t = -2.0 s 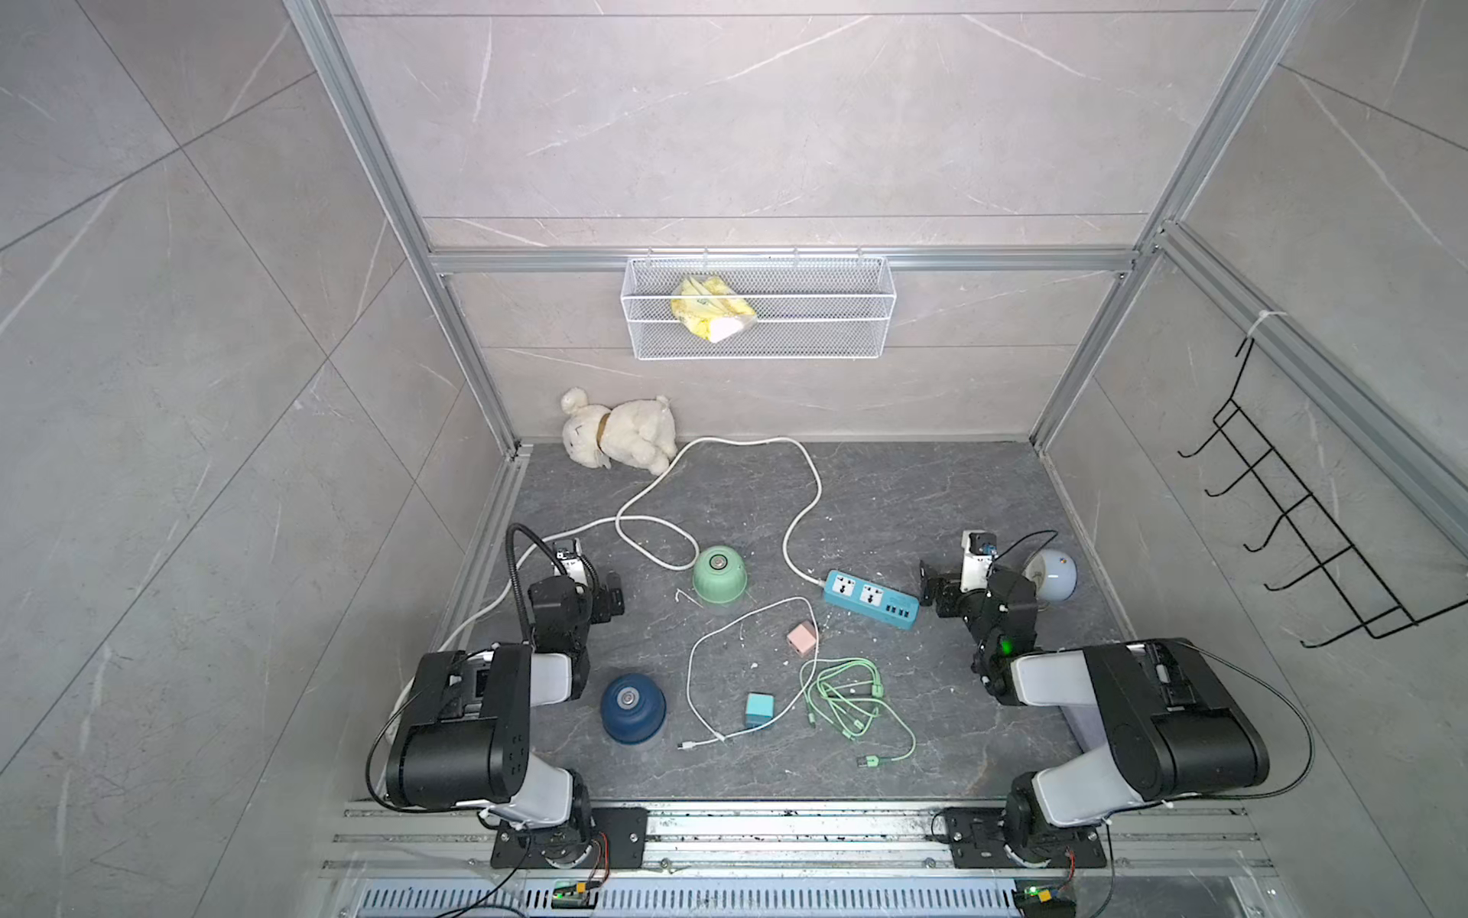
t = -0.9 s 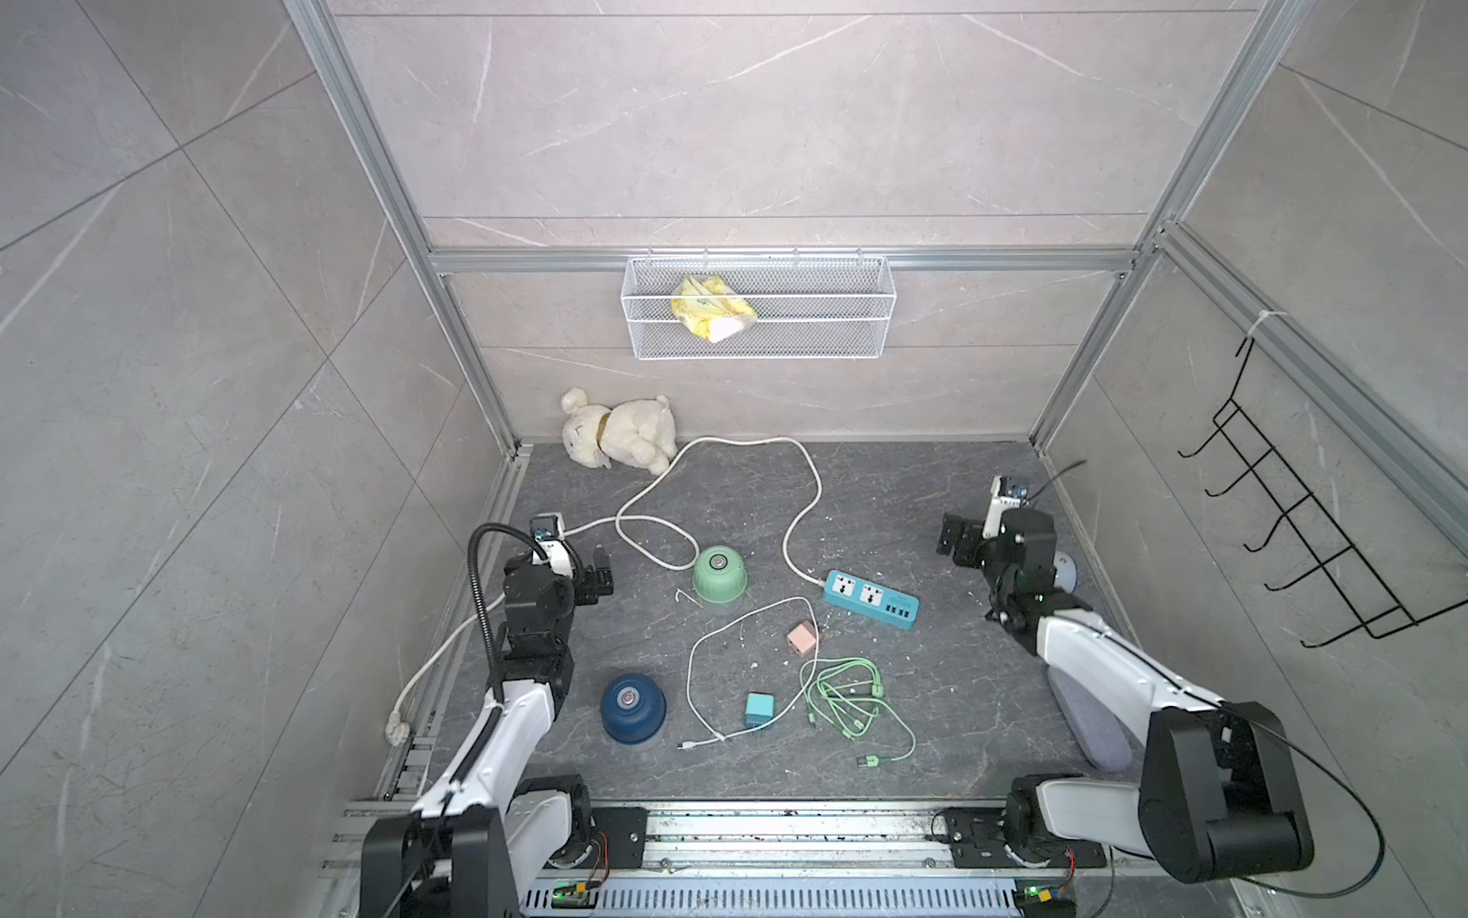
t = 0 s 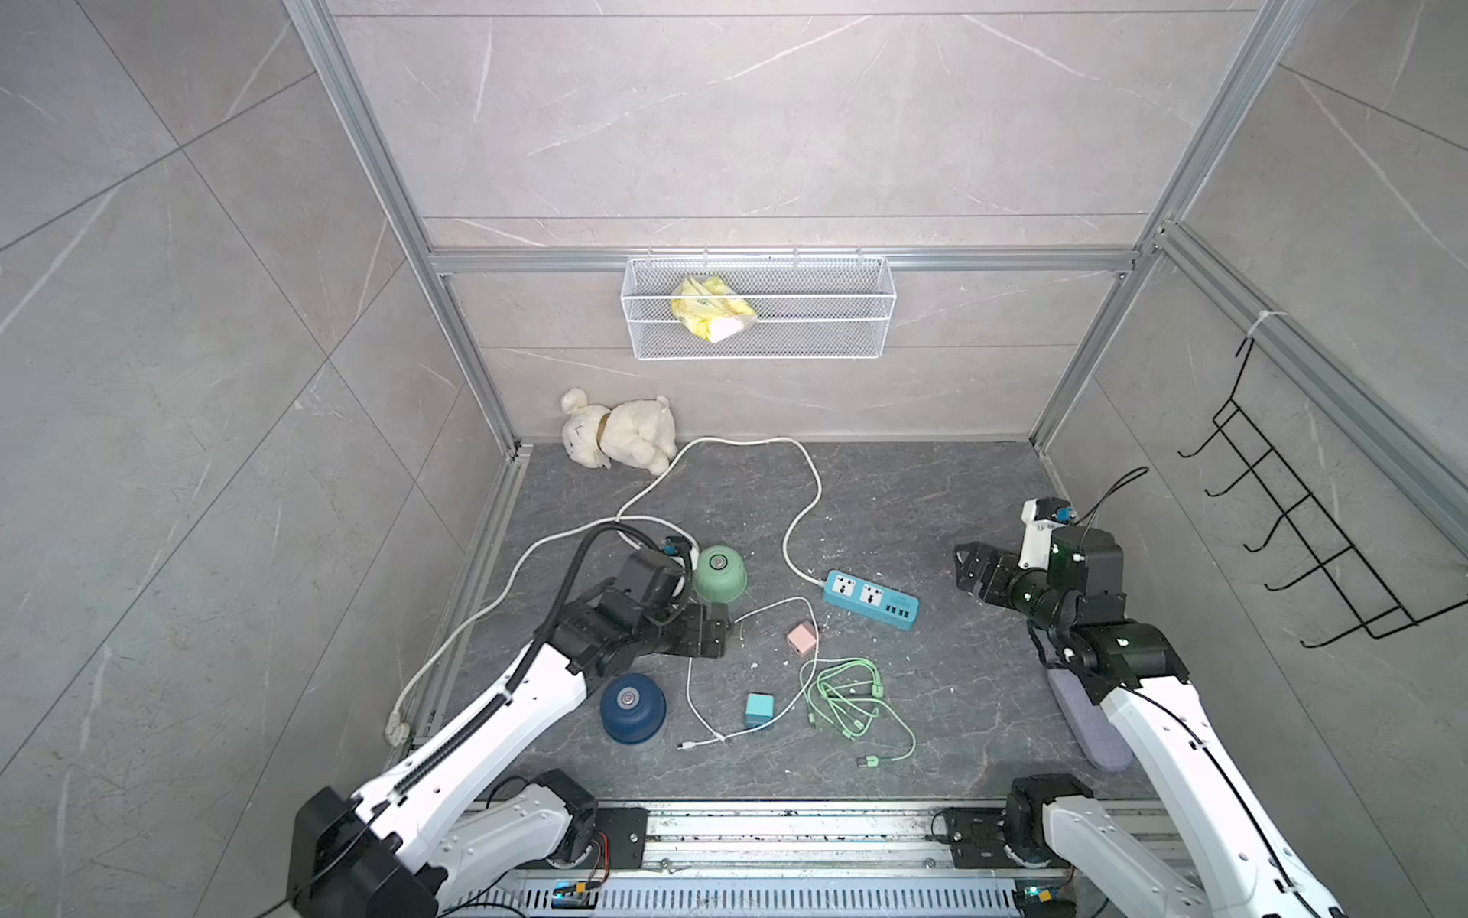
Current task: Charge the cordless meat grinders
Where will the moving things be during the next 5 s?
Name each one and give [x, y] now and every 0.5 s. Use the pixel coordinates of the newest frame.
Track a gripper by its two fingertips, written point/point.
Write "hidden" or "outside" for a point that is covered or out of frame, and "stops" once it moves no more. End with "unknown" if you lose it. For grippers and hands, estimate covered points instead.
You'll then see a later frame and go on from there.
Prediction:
teal cube charger: [759, 709] [759, 709] [759, 709] [757, 711] [750, 709] hidden [837, 643] [840, 644] [846, 645] [851, 643] hidden
robot's left gripper: [676, 621]/[732, 626] [725, 673]/[779, 683] [735, 695]/[779, 706] [742, 706]/[774, 716] [742, 703]/[766, 711] [787, 639]/[804, 660] [841, 632]/[852, 658] [847, 640]/[857, 666] [850, 641]/[860, 667] [839, 616]/[868, 675] [758, 578]/[811, 613]
robot's right gripper: [957, 550]/[1013, 564] [966, 577]/[1023, 597] [973, 589]/[1032, 610] [975, 591]/[1034, 612] [973, 592]/[1030, 614] [916, 601]/[953, 618] [847, 641]/[878, 647] [828, 648]/[852, 650] [835, 650]/[847, 651] [841, 645]/[854, 647] [867, 588]/[880, 584]

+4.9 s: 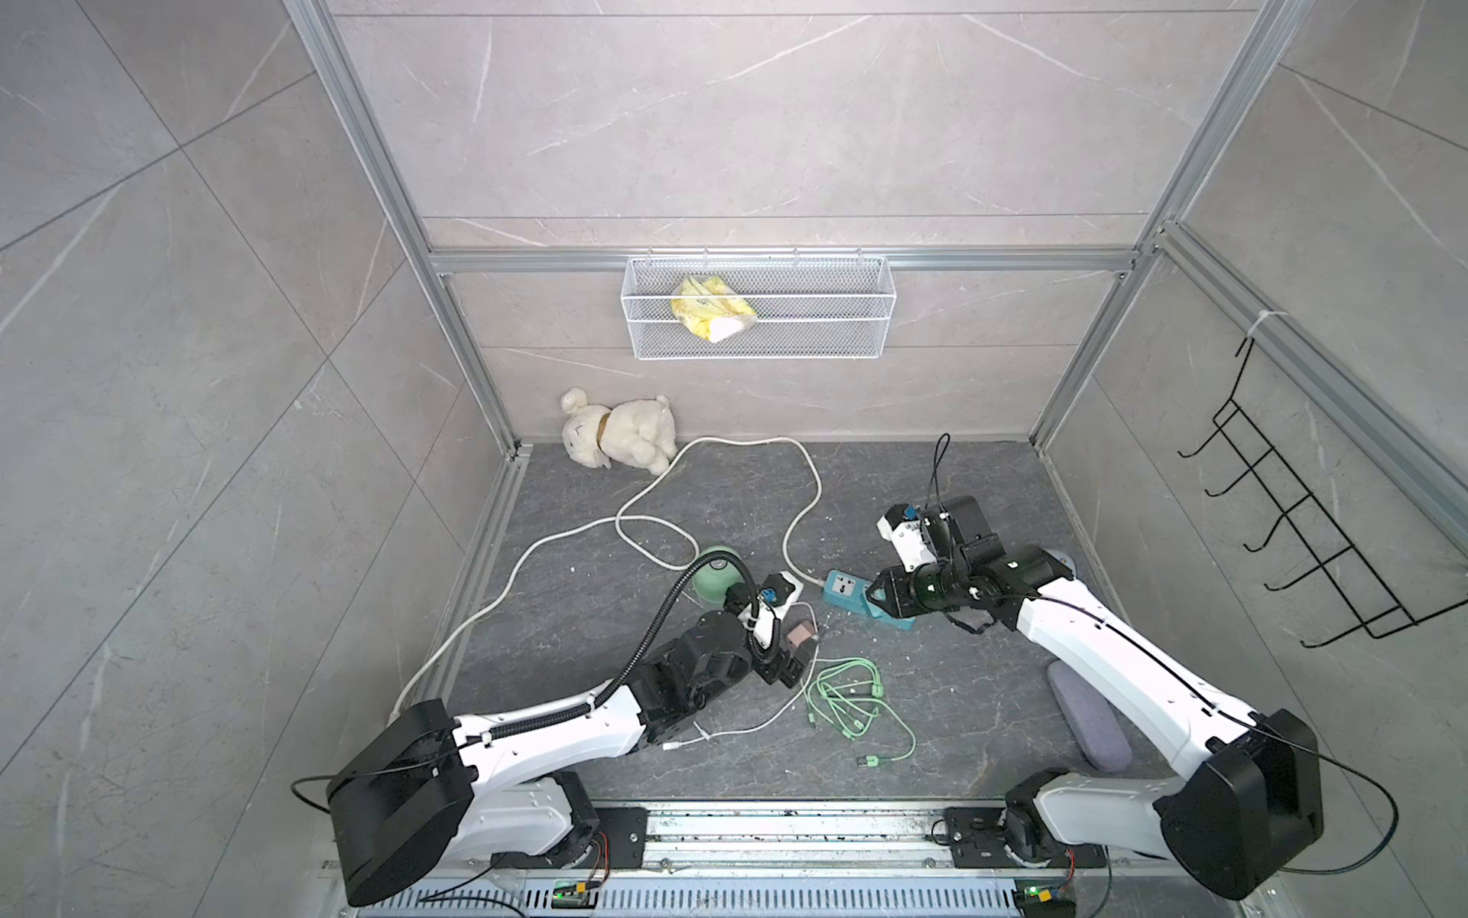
robot's left gripper: [773, 587]/[822, 630] [732, 541]/[789, 556] [737, 533]/[793, 549] [734, 533]/[791, 547] [732, 531]/[789, 545] [730, 530]/[785, 543] [728, 529]/[784, 543] [728, 529]/[784, 543] [724, 527]/[780, 540] [721, 524]/[778, 538] [720, 552]/[775, 567]
robot's right gripper: [869, 595]/[881, 592] [852, 580]/[859, 568] [871, 574]/[876, 561] [872, 579]/[876, 566] [868, 583]/[871, 571] [868, 582]/[872, 570] [872, 584]/[875, 572] [881, 589]/[885, 577] [881, 588]/[885, 577] [883, 574]/[898, 543] [905, 550]/[936, 537]

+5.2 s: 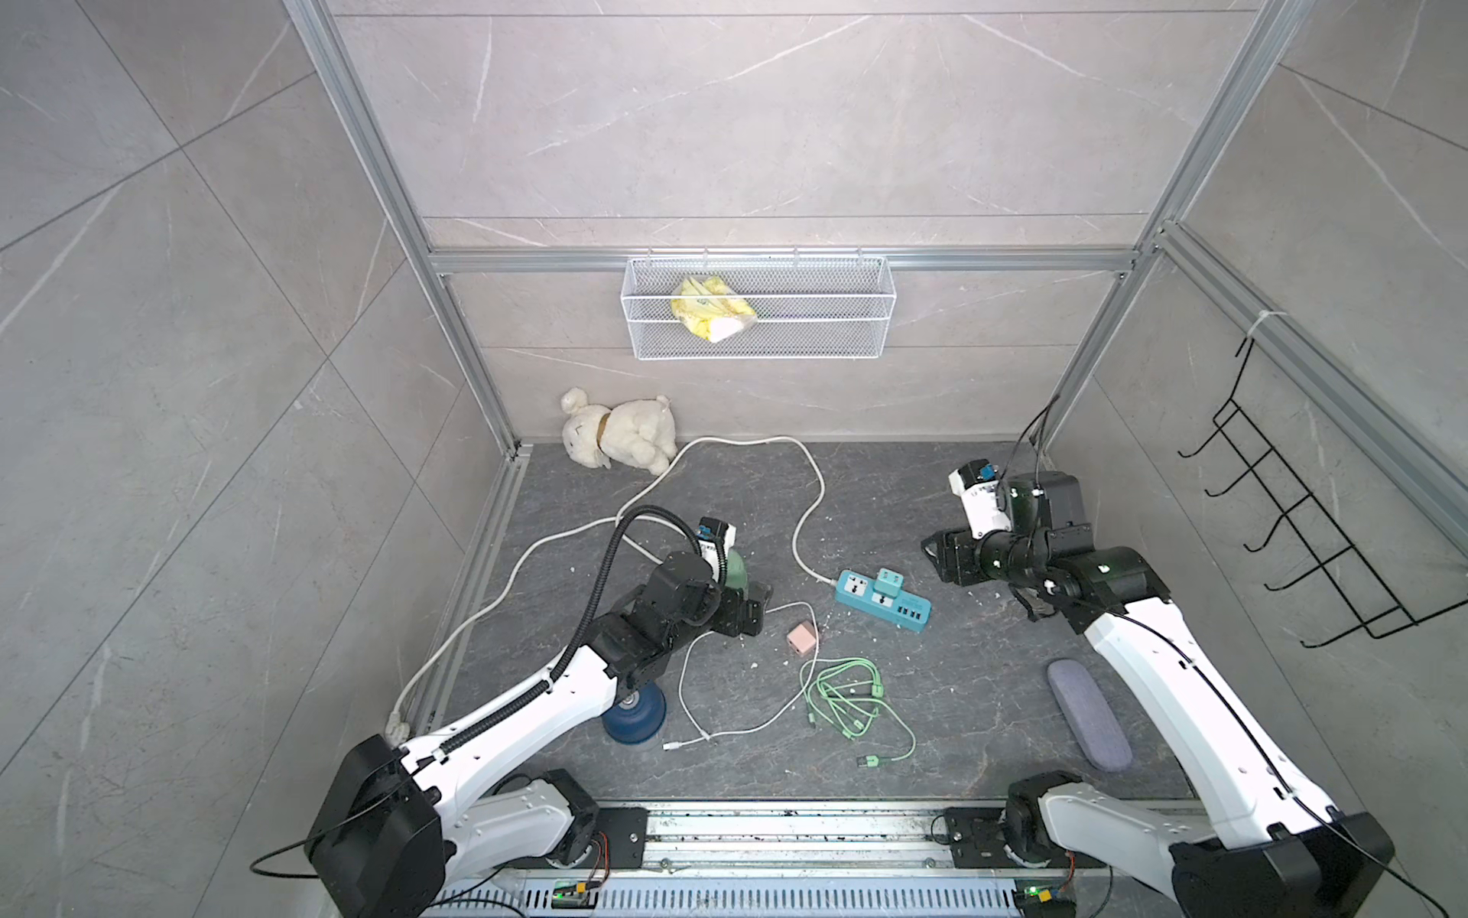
thin white USB cable: [750, 672] [750, 672] [750, 672] [750, 672] [750, 672] [751, 672] [755, 672] [755, 672] [755, 672] [763, 663] [778, 656]
robot's left gripper: [717, 575]/[771, 588] [709, 652]/[765, 654] [669, 673]/[719, 668] [671, 704]/[708, 700] [676, 702]/[700, 699] [689, 698]/[695, 697] [701, 663]/[704, 662] [676, 688]/[702, 683] [688, 692]/[697, 690] [700, 675]/[701, 674] [760, 613]/[761, 614]
robot's right gripper: [923, 546]/[958, 538] [960, 552]/[1000, 553] [945, 550]/[981, 552] [955, 551]/[993, 553] [957, 555]/[995, 556] [960, 557]/[997, 558] [950, 572]/[984, 574] [942, 574]/[975, 576] [942, 573]/[975, 575] [932, 579]/[962, 580] [853, 615]/[879, 615]

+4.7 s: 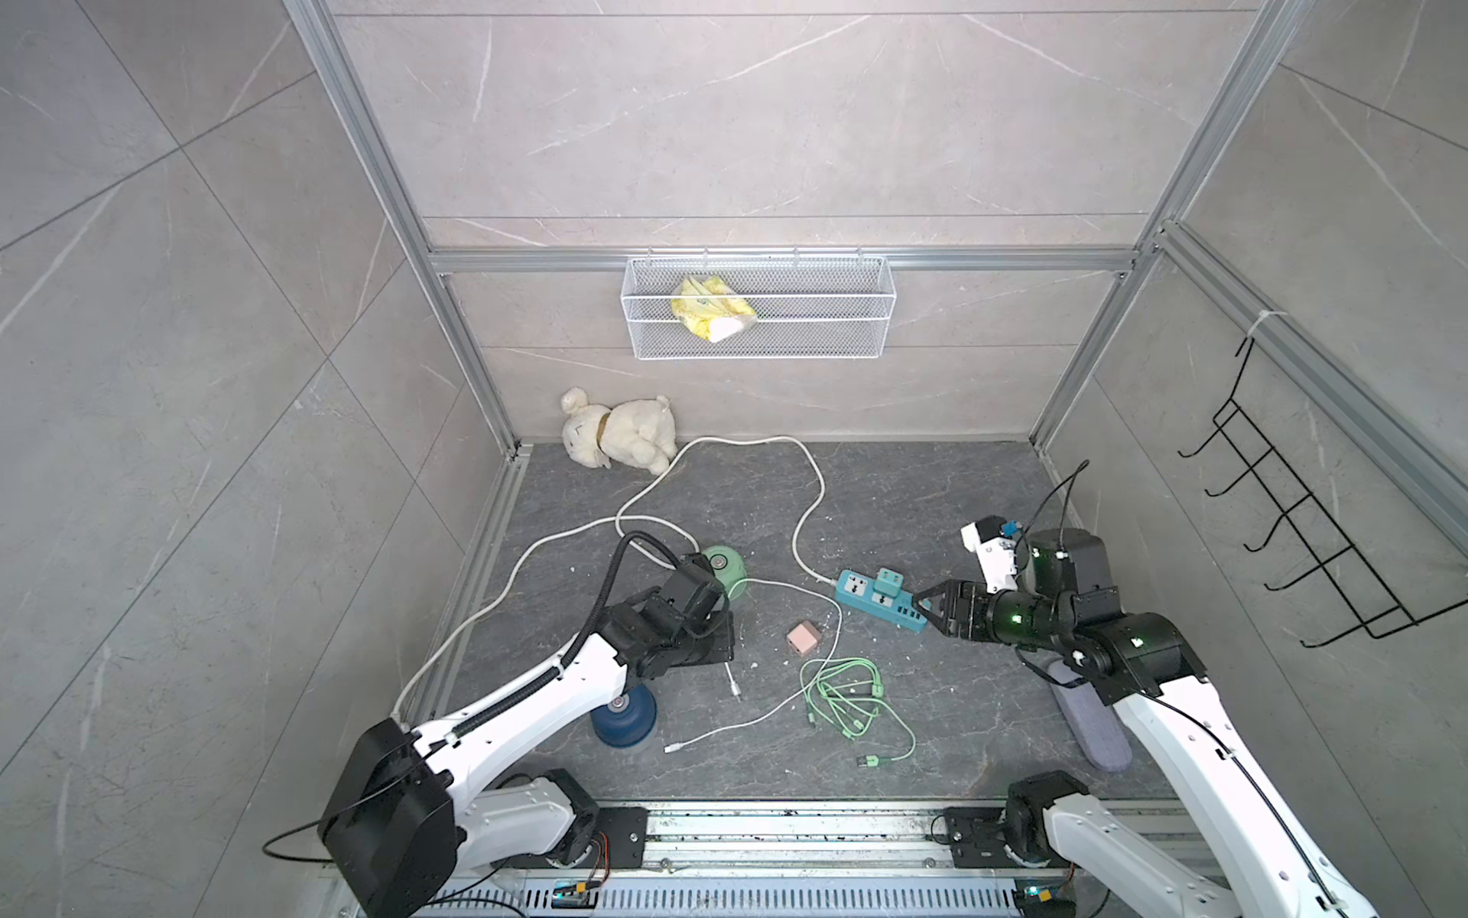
thin white USB cable: [768, 656] [784, 656] [800, 656] [803, 656] [813, 649] [837, 625] [842, 607] [842, 605] [842, 606] [844, 604] [840, 615]
robot's left gripper: [721, 638]/[723, 638] [787, 603]/[788, 603] [805, 601]/[806, 602] [812, 606]/[813, 606] [786, 588]/[823, 617] [800, 617]/[831, 643] [837, 600]/[853, 635] [852, 609]/[853, 632] [854, 623]/[854, 633] stops
robot's right gripper: [913, 601]/[939, 604] [814, 618]/[844, 619] [802, 592]/[827, 601] [807, 577]/[821, 585] [832, 563]/[833, 563] [856, 530]/[857, 530] [852, 530]/[852, 531] [854, 545]/[854, 545] [852, 537]/[852, 537] [862, 535]/[862, 535] [864, 539]/[864, 539]

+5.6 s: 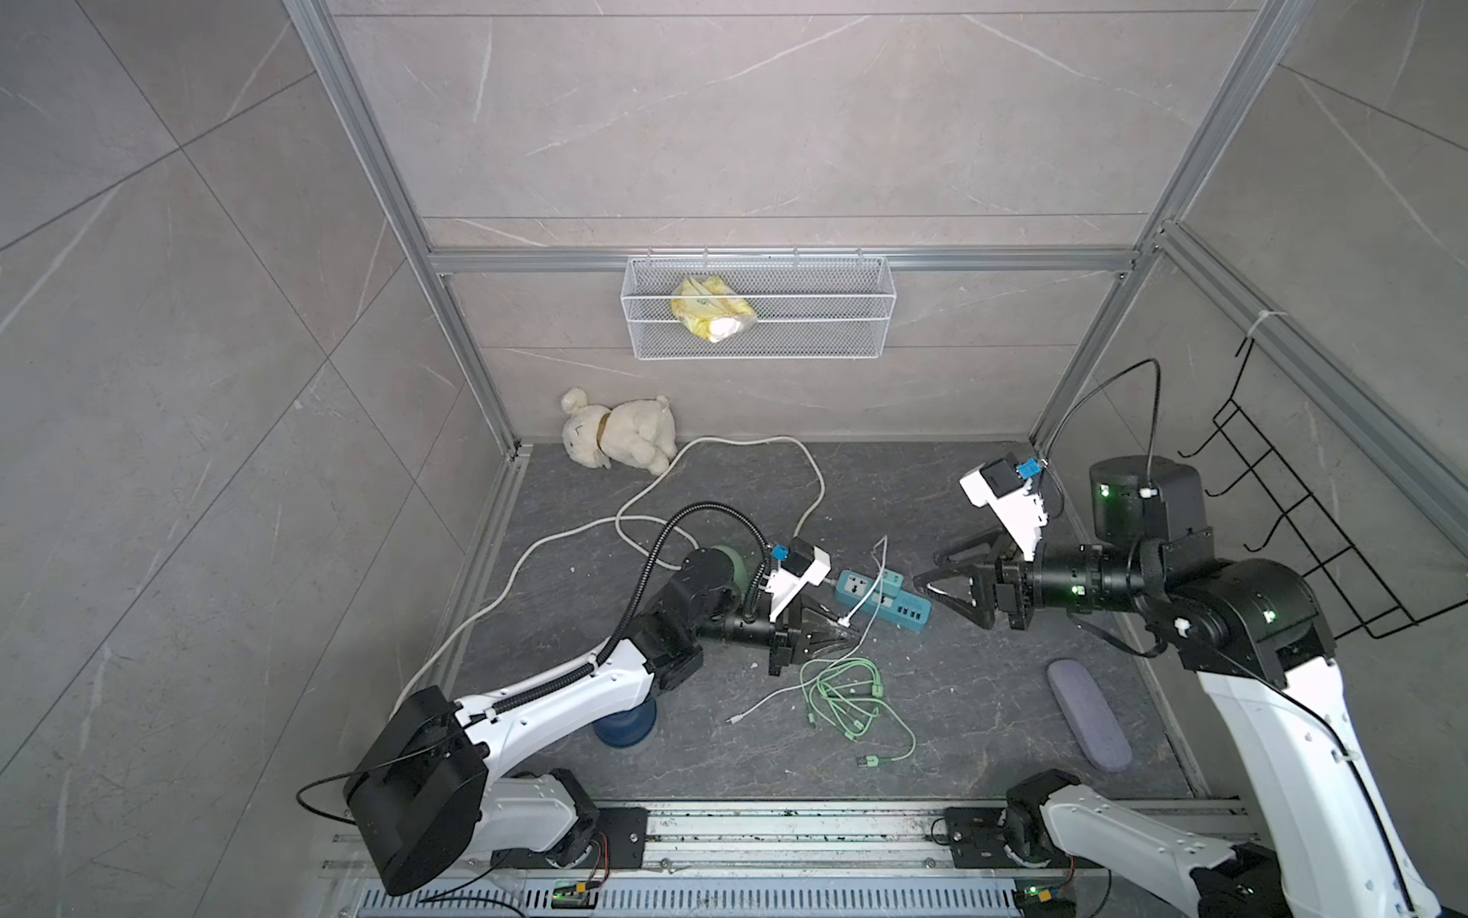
thin white USB cable: [835, 629] [840, 643] [842, 643] [842, 643] [844, 643] [844, 643] [844, 643] [844, 643] [844, 643] [850, 647] [863, 656]
robot's left gripper: [858, 637]/[859, 641] [862, 666]/[861, 671] [860, 673]/[860, 677] [857, 665]/[856, 682] [851, 670]/[851, 675] [853, 668]/[853, 670] [856, 664]/[855, 667] [854, 666]/[854, 669] [853, 667]/[853, 670] [853, 665]/[853, 673] [816, 634]/[833, 675]
robot's right gripper: [914, 581]/[933, 558] [857, 645]/[862, 609] [860, 658]/[860, 641] [860, 656]/[859, 655] [865, 660]/[864, 660] [860, 673]/[859, 651] [855, 667]/[853, 648] [850, 659]/[850, 646] [849, 658]/[849, 651] [849, 657]/[849, 654] [864, 620]/[866, 619]

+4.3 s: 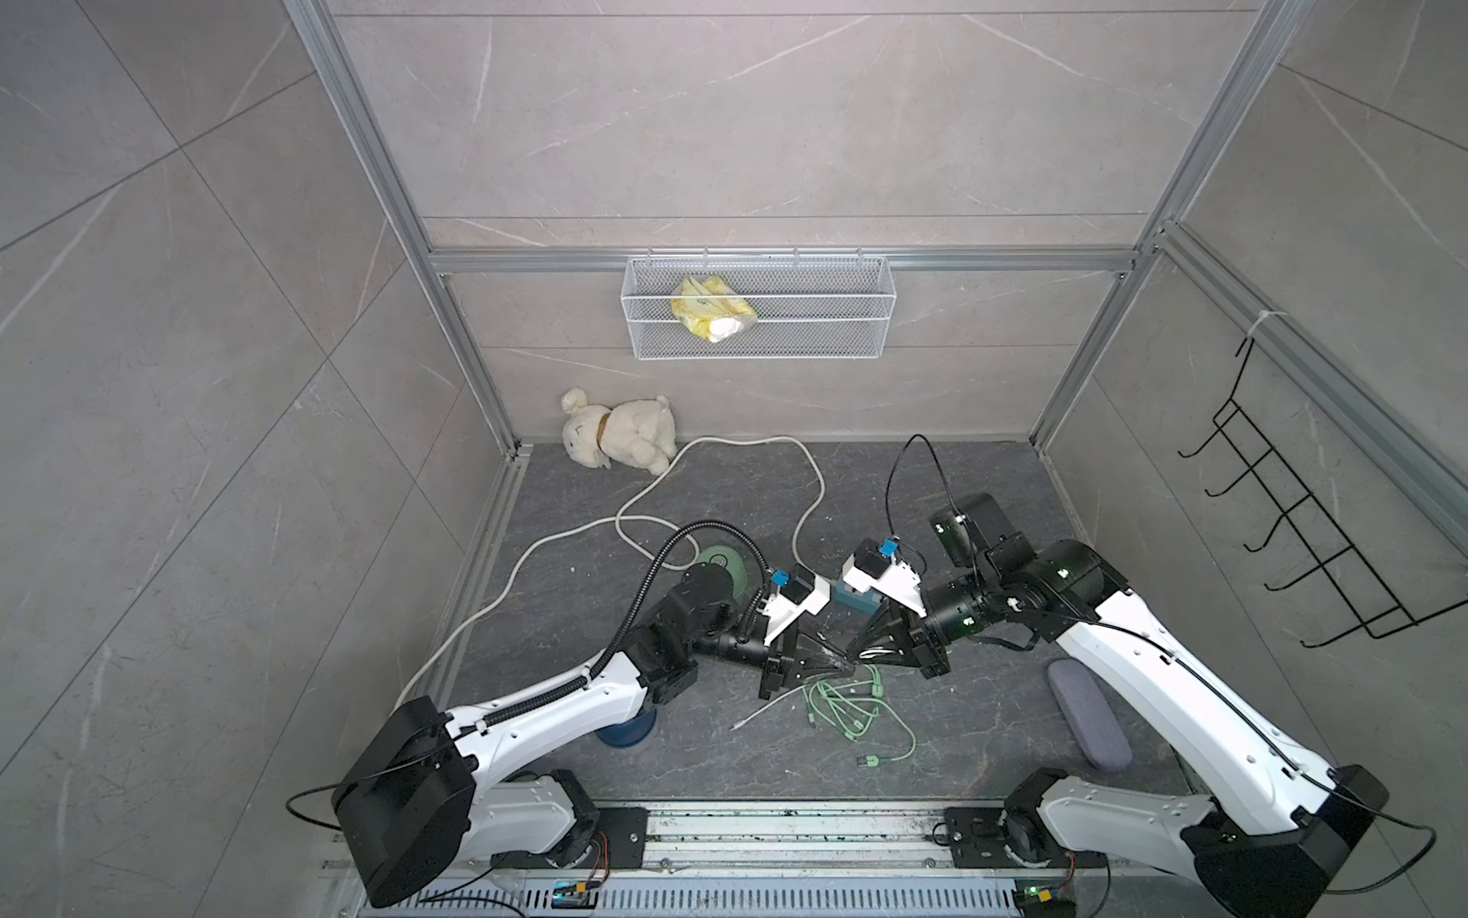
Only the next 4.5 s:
robot's left gripper: [853, 668]/[853, 671] [841, 647]/[846, 691] [777, 596]/[809, 628] [733, 576]/[773, 593] stops
robot's right gripper: [849, 656]/[849, 655] [856, 646]/[857, 644] [887, 599]/[890, 599] [906, 571]/[908, 572] stops

